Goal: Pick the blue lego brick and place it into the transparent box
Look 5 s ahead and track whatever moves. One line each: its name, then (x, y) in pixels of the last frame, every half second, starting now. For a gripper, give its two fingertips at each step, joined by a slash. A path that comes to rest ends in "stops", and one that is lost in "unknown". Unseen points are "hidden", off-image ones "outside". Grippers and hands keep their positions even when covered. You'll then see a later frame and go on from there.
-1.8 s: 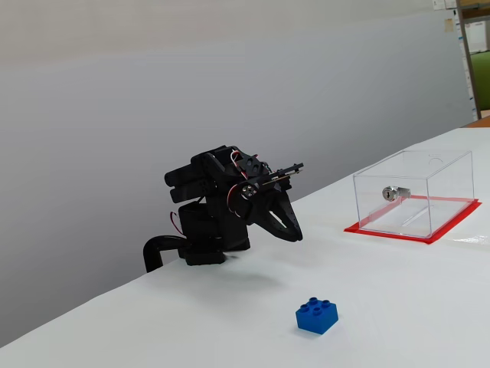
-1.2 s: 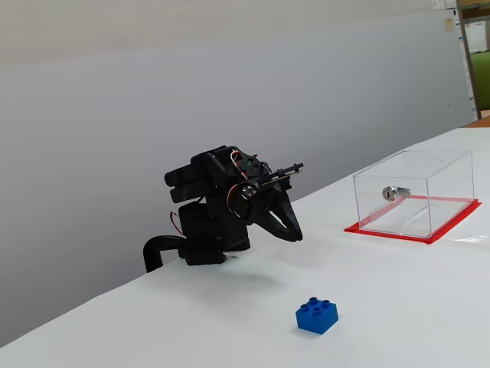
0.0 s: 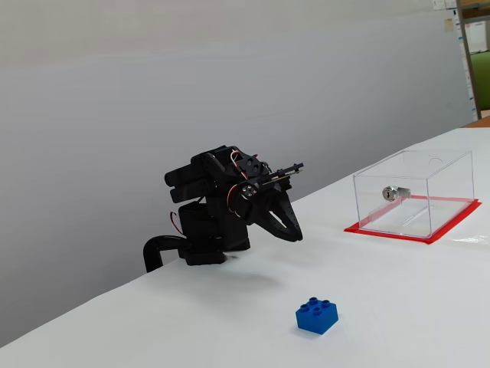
black gripper: (296, 241)/(302, 239) (296, 241)/(302, 239) (296, 241)/(302, 239) (296, 241)/(302, 239) (296, 241)/(302, 239) (296, 241)/(302, 239) (296, 241)/(302, 239) (296, 241)/(302, 239) (296, 243)/(302, 241) (288, 248)/(294, 246) (257, 259)/(263, 259)

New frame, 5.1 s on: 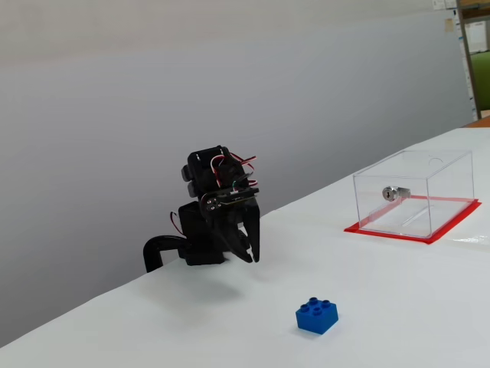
black gripper: (251, 261)/(257, 261) (253, 248)/(259, 247) (256, 234)/(262, 234) (259, 231)/(266, 231) (265, 246)/(273, 245) (269, 262)/(289, 257) (274, 279)/(305, 268) (283, 294)/(317, 280) (296, 307)/(328, 291) (297, 317)/(328, 300) (297, 328)/(327, 308)

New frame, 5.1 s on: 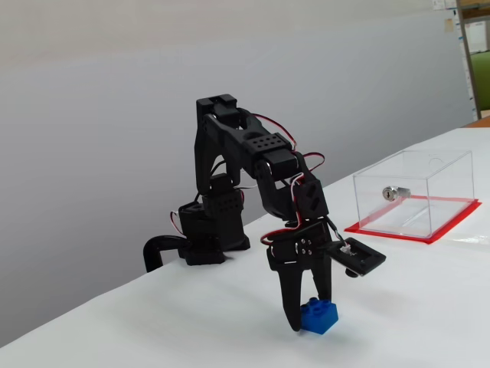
blue lego brick: (317, 316) (322, 313) (325, 268) (329, 224) (331, 178) (327, 128) (357, 97) (376, 102) (396, 117) (397, 145) (393, 177)
black gripper: (297, 330)/(326, 309) (309, 326)/(327, 308) (312, 280)/(331, 262) (316, 234)/(335, 217) (318, 187)/(337, 171) (317, 137)/(331, 124) (353, 104)/(359, 97) (379, 108)/(379, 102) (401, 122)/(400, 117) (410, 127)/(405, 123) (415, 130)/(407, 128)

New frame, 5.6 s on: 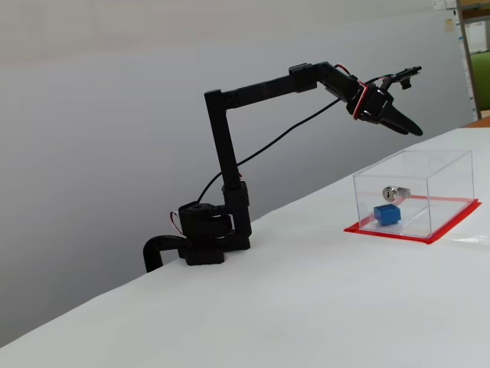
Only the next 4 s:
black gripper: (422, 134)/(408, 133) (415, 124)/(409, 122) (397, 127)/(396, 126) (361, 152)/(362, 150) (325, 176)/(328, 174) (310, 205)/(314, 203) (309, 231)/(313, 228) (305, 234)/(310, 232) (301, 238)/(306, 236)

